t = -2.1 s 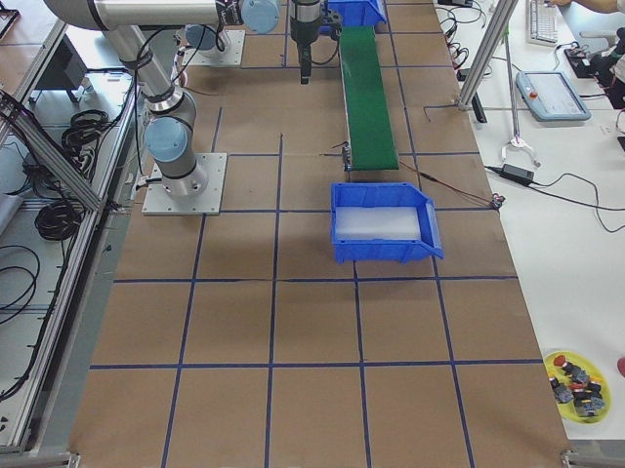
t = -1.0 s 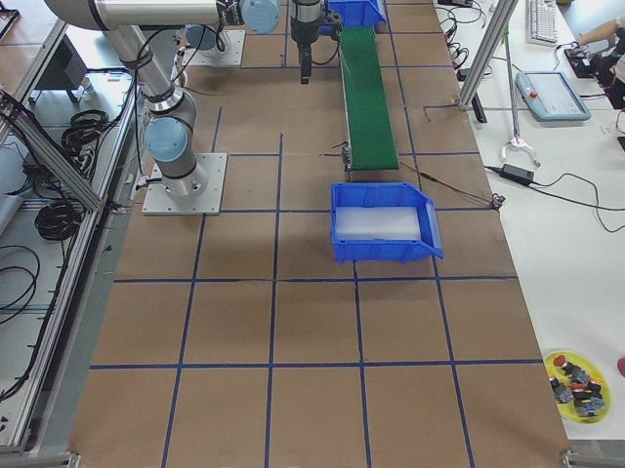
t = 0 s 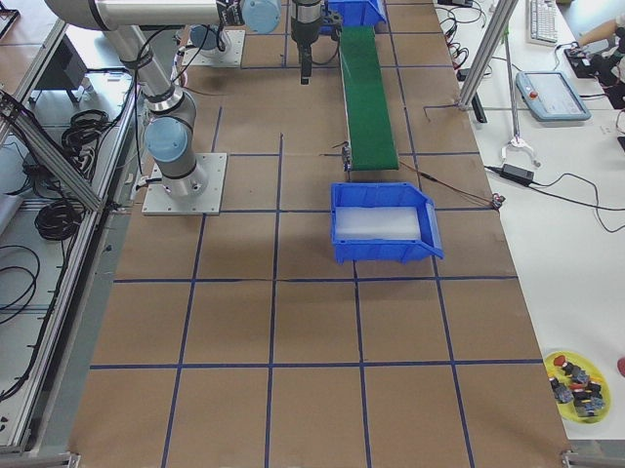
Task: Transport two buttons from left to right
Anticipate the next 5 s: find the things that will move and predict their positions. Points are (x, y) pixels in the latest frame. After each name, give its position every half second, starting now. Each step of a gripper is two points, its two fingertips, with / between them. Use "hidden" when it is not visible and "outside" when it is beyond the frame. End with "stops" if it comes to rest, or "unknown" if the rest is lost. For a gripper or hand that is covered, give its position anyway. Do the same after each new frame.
robot's left gripper: outside outside outside outside outside outside (329, 0)/(329, 11) (329, 4)/(329, 14) (329, 6)/(329, 15) (329, 9)/(329, 14) (332, 1)/(333, 5)

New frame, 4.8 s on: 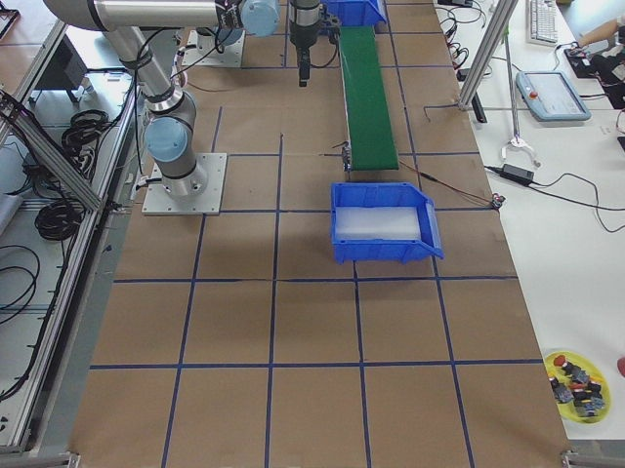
robot's left gripper: (331, 6)/(331, 10) outside outside outside (359, 5)/(360, 10) (363, 25)/(363, 31) (363, 33)/(363, 38) (363, 32)/(363, 38) (367, 11)/(367, 24) outside outside

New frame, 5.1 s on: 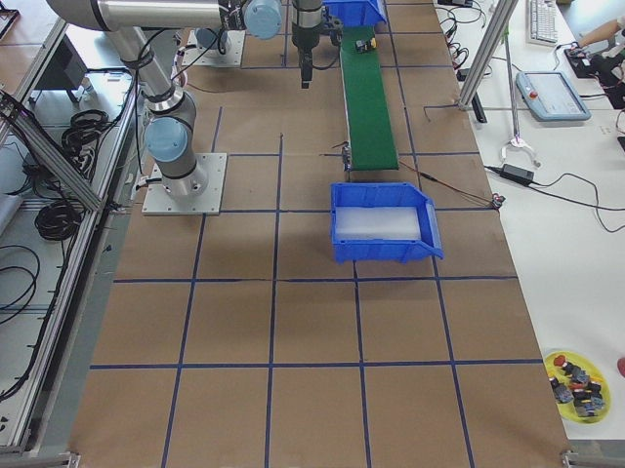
yellow-capped push button: (365, 46) (366, 49) (366, 52) (367, 55) (368, 59) (368, 62) (369, 66) (369, 69) (370, 73) (370, 76) (371, 80)
robot's left gripper: outside outside outside outside outside/(359, 4) (360, 1)/(361, 11) (360, 4)/(361, 14) (358, 7)/(359, 16) (356, 11)/(357, 15) outside/(357, 2) outside
robot's right gripper: (303, 68)/(305, 88) (305, 68)/(307, 87) (307, 68)/(309, 87) (309, 68)/(312, 87) (310, 69)/(312, 88) (310, 70)/(312, 89) (310, 70)/(313, 90) (310, 70)/(312, 90) (310, 70)/(313, 90) (318, 69)/(321, 88) (333, 75)/(336, 95)

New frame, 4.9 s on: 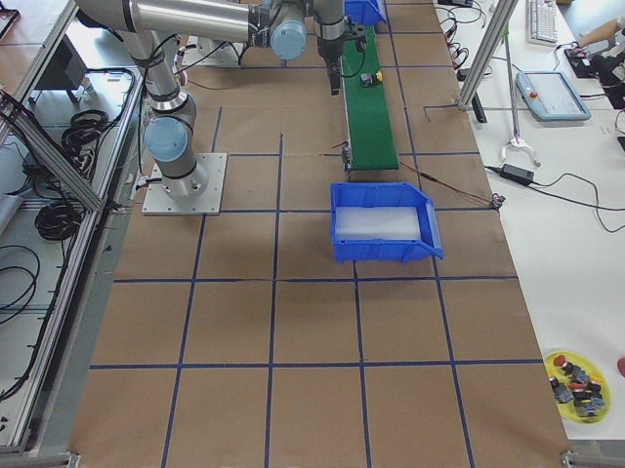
yellow-capped push button: (371, 79) (372, 83) (373, 87) (373, 91) (374, 95) (375, 99) (375, 103) (376, 107) (377, 111) (378, 115) (378, 120)
robot's left gripper: outside outside outside (368, 6)/(369, 10) (366, 22)/(368, 26) (364, 28)/(366, 32) (359, 28)/(364, 37) (367, 8)/(373, 20) outside/(369, 3) outside outside
robot's right gripper: (332, 75)/(335, 94) (337, 77)/(341, 97) (347, 83)/(351, 102) (353, 86)/(355, 105) (354, 87)/(356, 107) (359, 92)/(361, 112) (360, 91)/(362, 111) (360, 92)/(362, 111) (362, 94)/(364, 114) (370, 97)/(373, 117) (381, 103)/(384, 122)

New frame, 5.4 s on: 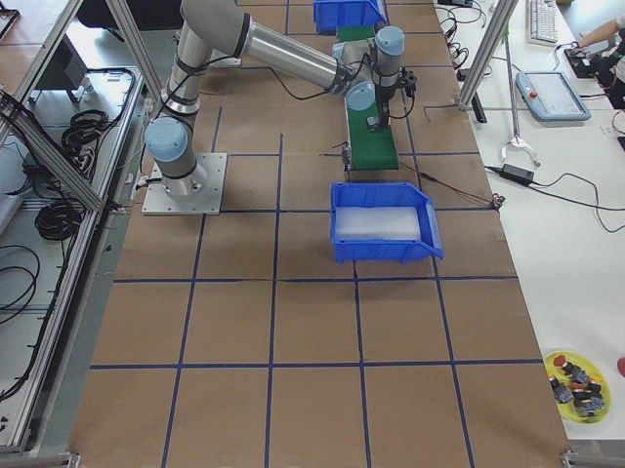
yellow-capped push button: (379, 123) (379, 126) (382, 126) (388, 129) (388, 167) (384, 201) (373, 215) (370, 219) (367, 223) stops
red-capped push button: hidden hidden hidden hidden hidden (362, 65) (362, 70) (363, 73) (364, 76) (364, 80) (365, 84)
robot's right gripper: (379, 107)/(381, 127) (374, 120)/(376, 137) (365, 126)/(365, 133) (372, 127)/(373, 136) (376, 171)/(377, 181) (364, 202)/(366, 213) (355, 215)/(357, 226) (349, 222)/(350, 232) (349, 221)/(350, 233) (353, 213)/(355, 235) (370, 199)/(374, 223)

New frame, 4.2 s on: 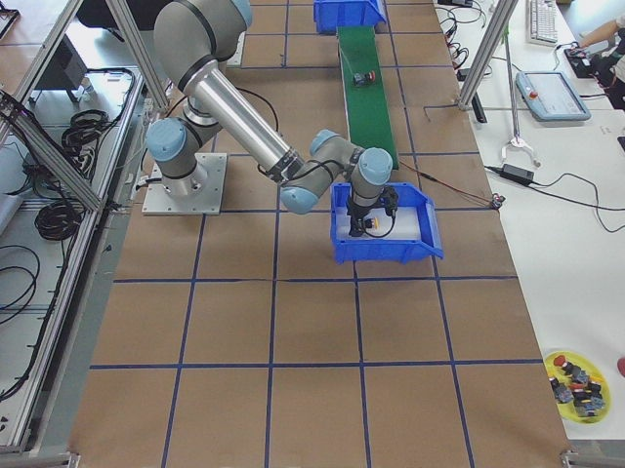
red-capped push button: (364, 78) (365, 82) (365, 86) (366, 90) (366, 93) (367, 97) (368, 101) (368, 105) (369, 109) (369, 113) (370, 116)
robot's right gripper: (350, 217)/(352, 234) (360, 211)/(362, 233) (376, 180)/(381, 206) (380, 128)/(384, 152) (374, 81)/(374, 101) (366, 76)/(364, 95) (367, 80)/(366, 99) (367, 88)/(365, 107) (370, 98)/(369, 117) (372, 106)/(370, 125) (373, 105)/(371, 125)

